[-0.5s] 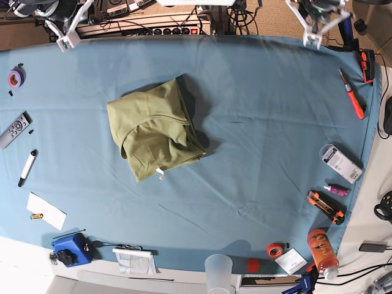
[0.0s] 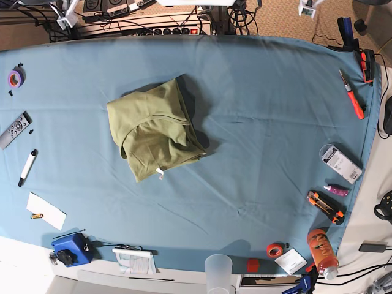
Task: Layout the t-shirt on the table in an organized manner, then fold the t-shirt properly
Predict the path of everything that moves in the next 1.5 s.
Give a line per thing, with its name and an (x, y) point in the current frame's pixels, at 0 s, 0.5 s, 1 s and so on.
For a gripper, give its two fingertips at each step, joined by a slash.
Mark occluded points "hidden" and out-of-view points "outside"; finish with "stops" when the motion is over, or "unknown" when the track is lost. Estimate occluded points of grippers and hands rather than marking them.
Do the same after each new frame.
robot's left gripper: outside outside outside (272, 2)/(272, 2)
robot's right gripper: outside outside outside (121, 2)/(121, 2)

